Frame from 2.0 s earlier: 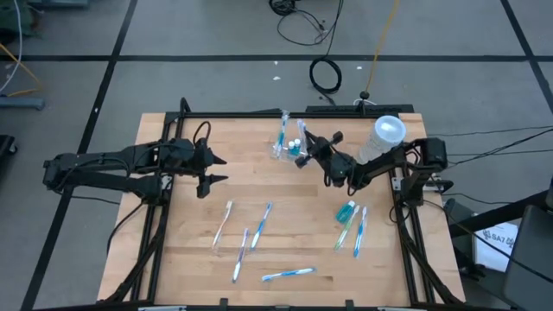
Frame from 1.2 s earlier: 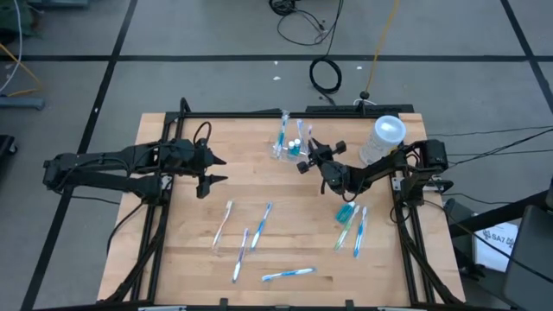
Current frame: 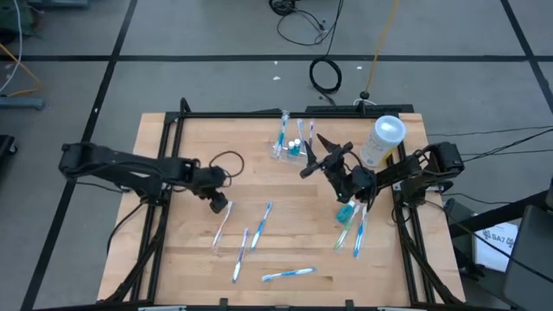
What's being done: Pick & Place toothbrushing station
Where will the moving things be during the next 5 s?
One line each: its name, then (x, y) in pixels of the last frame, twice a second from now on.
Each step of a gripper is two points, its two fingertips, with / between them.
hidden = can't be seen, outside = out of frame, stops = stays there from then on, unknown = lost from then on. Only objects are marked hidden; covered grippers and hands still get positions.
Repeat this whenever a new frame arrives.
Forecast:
pink and white toothbrush: (222, 225) (222, 225) (222, 225) (221, 224) (220, 222) (230, 206) (264, 167) (274, 131) (265, 123) (265, 127) (268, 133)
robot's left gripper: (218, 194)/(224, 202) (214, 209)/(222, 217) (218, 209)/(225, 217) (222, 207)/(230, 215) (224, 207)/(226, 209) (239, 200)/(239, 201) (273, 155)/(274, 156) (278, 114)/(278, 115) (267, 122)/(267, 122) (270, 122)/(270, 122) (271, 128)/(272, 129)

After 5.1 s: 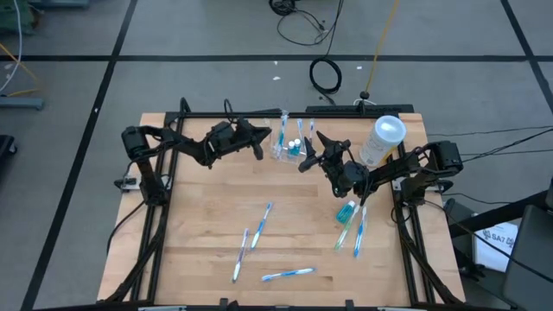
small teal mouthwash bottle: (345, 212) (345, 212) (345, 212) (345, 212) (345, 212) (345, 212) (345, 212) (344, 212) (344, 212) (343, 212) (334, 207)
robot's left gripper: (270, 129)/(272, 131) (271, 124)/(275, 130) (272, 125)/(278, 133) (265, 125)/(270, 133) (256, 140)/(260, 149) (250, 158)/(253, 168) stops
robot's right gripper: (305, 137)/(316, 132) (305, 137)/(316, 132) (305, 138)/(315, 133) (307, 154)/(317, 147) (316, 188)/(323, 181) (321, 210)/(323, 199) (344, 214)/(342, 202) (350, 214)/(347, 203) (350, 215)/(348, 204) (348, 215)/(345, 205) (339, 212)/(337, 204)

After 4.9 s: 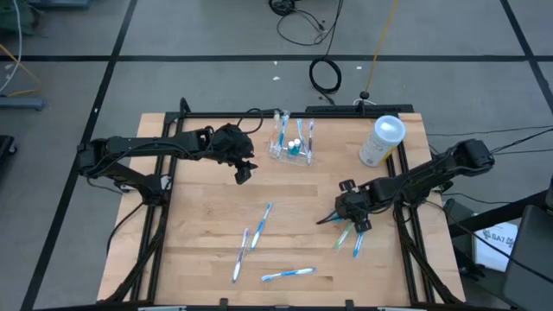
small teal mouthwash bottle: (341, 212) (306, 187) (284, 181) (276, 178) (275, 177) (272, 177) (273, 175) (274, 174) (276, 173) (265, 162) (260, 166)
robot's left gripper: (253, 156)/(257, 166) (258, 154)/(262, 163) (265, 172)/(267, 182) (265, 177)/(269, 187) (272, 175)/(276, 186) (273, 177)/(275, 184) (272, 177)/(274, 183) (273, 177)/(275, 182) (273, 174)/(275, 179) (265, 159)/(266, 164) (265, 167)/(265, 173)
robot's right gripper: (345, 214)/(342, 206) (309, 186)/(307, 180) (288, 177)/(285, 173) (281, 173)/(278, 170) (280, 173)/(277, 170) (278, 171)/(275, 169) (278, 173)/(276, 168) (280, 173)/(279, 167) (293, 169)/(294, 163) (295, 168)/(298, 156) (278, 167)/(279, 155)

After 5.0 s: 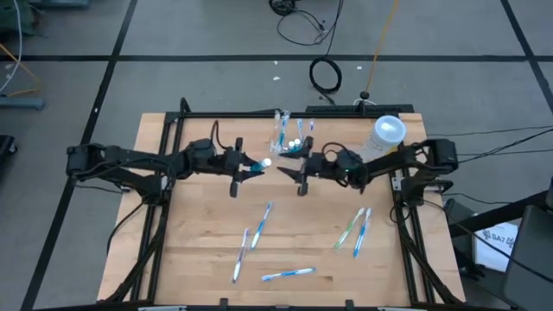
small teal mouthwash bottle: (260, 166) (258, 168) (258, 164) (258, 165) (268, 156) (277, 148) (285, 145) (290, 147) stops
robot's left gripper: (265, 167)/(265, 173) (264, 169)/(263, 175) (264, 165)/(264, 171) (264, 166)/(264, 171) (259, 157)/(262, 169) (247, 163)/(252, 172) (248, 164)/(253, 174) stops
robot's right gripper: (278, 167)/(279, 155) (261, 167)/(261, 156) (260, 164)/(260, 159) (260, 164)/(260, 159) (261, 159)/(262, 154) (272, 148)/(275, 143) (283, 142)/(286, 138) (289, 145)/(293, 141) (292, 146)/(297, 141) (282, 142)/(286, 136) (274, 160)/(276, 152)

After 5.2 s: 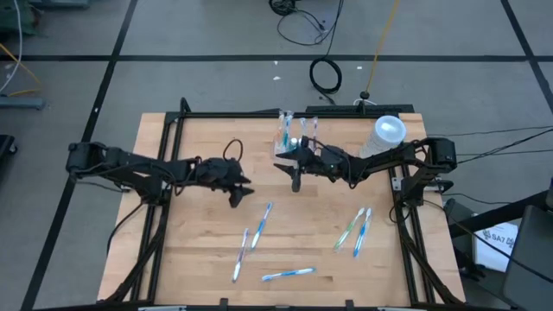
blue and white toothbrush: (261, 226) (261, 226) (261, 226) (261, 226) (253, 214) (244, 201) (236, 188) (235, 191) (237, 190) stops
purple and white toothbrush: (240, 256) (240, 256) (240, 256) (240, 256) (237, 254) (234, 252) stops
robot's left gripper: (251, 182)/(254, 191) (251, 197)/(254, 207) (260, 201)/(263, 212) (264, 208)/(268, 217) (264, 210)/(265, 211) (256, 197)/(256, 197) (239, 185)/(239, 185) stops
robot's right gripper: (274, 163)/(276, 155) (274, 163)/(276, 155) (274, 162)/(276, 154) (274, 162)/(276, 155) (273, 167)/(275, 160) (272, 182)/(273, 175) (272, 188)/(272, 178) (253, 184)/(254, 174) (241, 187)/(241, 177) (242, 185)/(241, 182) (242, 186)/(241, 185)

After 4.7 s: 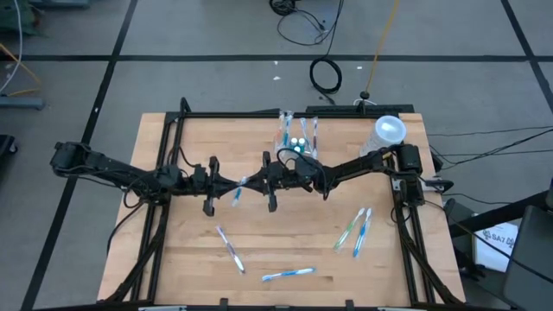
blue and white toothbrush: (239, 192) (240, 194) (255, 173) (286, 147) (305, 138) (309, 141) (310, 140) (307, 139) (305, 138) (301, 147) (301, 150)
robot's left gripper: (240, 184)/(240, 185) (241, 184)/(241, 187) (240, 172)/(242, 181) (239, 176)/(241, 184) (238, 176)/(241, 184) (238, 176)/(241, 184) (238, 176)/(241, 184) (238, 176)/(241, 184) (239, 186)/(240, 194) (228, 222)/(224, 231) (226, 223)/(222, 234)
robot's right gripper: (241, 184)/(241, 183) (242, 186)/(242, 185) (249, 172)/(249, 172) (283, 137)/(283, 136) (299, 131)/(299, 130) (310, 133)/(311, 133) (308, 134)/(309, 134) (308, 140)/(310, 139) (304, 140)/(311, 136) (290, 139)/(296, 133) (288, 143)/(295, 137)

